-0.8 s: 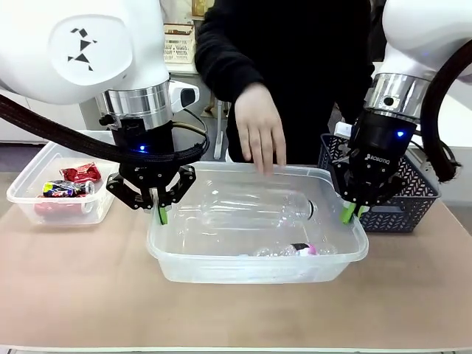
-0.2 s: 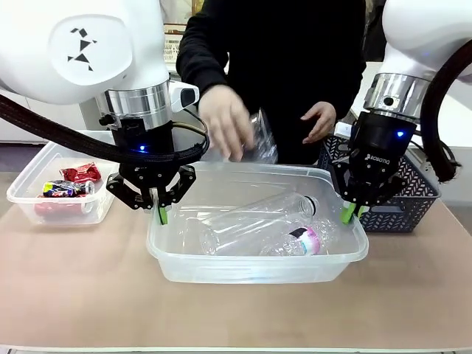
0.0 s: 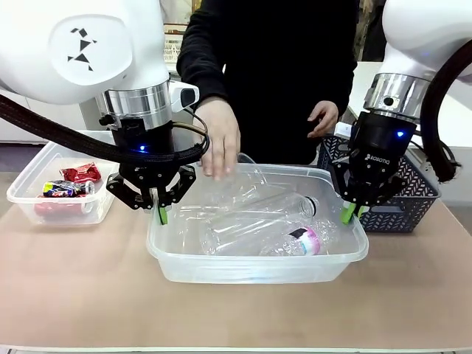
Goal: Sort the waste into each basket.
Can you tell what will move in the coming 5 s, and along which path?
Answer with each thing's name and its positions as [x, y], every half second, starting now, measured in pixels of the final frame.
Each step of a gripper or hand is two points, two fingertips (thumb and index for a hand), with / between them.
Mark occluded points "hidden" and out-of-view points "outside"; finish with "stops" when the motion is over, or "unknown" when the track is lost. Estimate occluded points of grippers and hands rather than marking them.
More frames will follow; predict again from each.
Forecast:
large clear plastic tub: [257, 223] [257, 223] [257, 223] [249, 208] [235, 182] [235, 184] [234, 185] [234, 184] stops
large clear plastic bottle: [257, 223] [257, 223] [257, 223] [250, 206] [239, 179] [238, 181] [237, 182] [237, 180] [238, 177] stops
crumpled bottle with pink label: [295, 244] [295, 244] [295, 244] [284, 226] [265, 197] [265, 199] [264, 200] [265, 197] [265, 194] stops
clear plastic cup: [235, 184] [227, 190] [219, 195] [212, 182] [201, 160] [202, 162] [202, 164] [202, 163] [204, 160] stops
hand on the left: [237, 156]/[231, 177] [216, 133]/[217, 159] [194, 111]/[203, 140] [190, 113]/[200, 148] [180, 115]/[196, 162] [182, 129]/[197, 168] [184, 137]/[198, 171] [183, 136]/[196, 172] [181, 133]/[194, 173] [181, 129]/[194, 175] [181, 127]/[194, 175]
hand on the right: [308, 120]/[308, 136] [298, 111]/[295, 136] [288, 103]/[282, 136] [296, 120]/[282, 156] [296, 131]/[281, 163] [295, 135]/[281, 169] [294, 137]/[280, 172] [295, 136]/[281, 172] [296, 134]/[281, 174] stops
robot's left gripper: [162, 221]/[160, 222] [162, 221]/[160, 222] [162, 221]/[160, 222] [162, 214]/[160, 214] [159, 185]/[157, 186] [159, 188]/[157, 188] [160, 188]/[158, 189] [169, 185]/[150, 188] [177, 179]/[150, 183] [177, 163]/[135, 172] [178, 164]/[136, 174]
robot's right gripper: [349, 223]/[345, 221] [349, 223]/[345, 221] [349, 223]/[345, 221] [345, 217]/[341, 216] [309, 173]/[305, 172] [304, 179]/[301, 179] [305, 175]/[302, 174] [312, 173]/[296, 169] [309, 164]/[287, 156] [319, 161]/[288, 148] [320, 161]/[288, 148]

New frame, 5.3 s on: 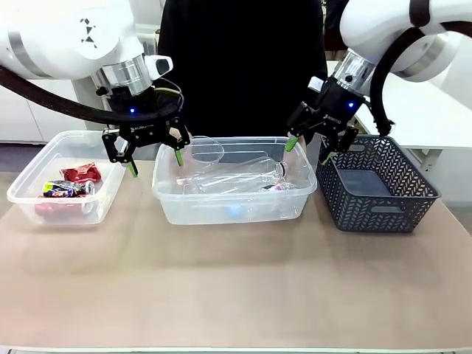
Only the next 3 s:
large clear plastic tub: [234, 181] [240, 167] [226, 135] [176, 167] [158, 176] stops
large clear plastic bottle: [238, 177] [242, 163] [232, 136] [182, 169] [164, 181] stops
crumpled bottle with pink label: [265, 194] [270, 178] [243, 152] [165, 183] [140, 192] stops
clear plastic cup: [205, 160] [210, 149] [211, 114] [192, 142] [182, 153] stops
hand on the left: [181, 128]/[193, 175] [189, 122]/[199, 162] [176, 101]/[178, 127] [178, 123]/[184, 137] [170, 128]/[173, 143] outside outside
hand on the right: [296, 133]/[282, 176] [293, 125]/[285, 161] [290, 114]/[278, 147] [218, 161]/[213, 188] [227, 166]/[227, 192] [304, 155]/[307, 165] [292, 160]/[298, 169]
robot's left gripper: [180, 163]/[138, 172] [180, 119]/[142, 152] [112, 113]/[90, 163] [137, 135]/[107, 179] stops
robot's right gripper: [321, 161]/[290, 147] [416, 145]/[400, 99] [469, 155]/[467, 99] [464, 156]/[460, 100] stops

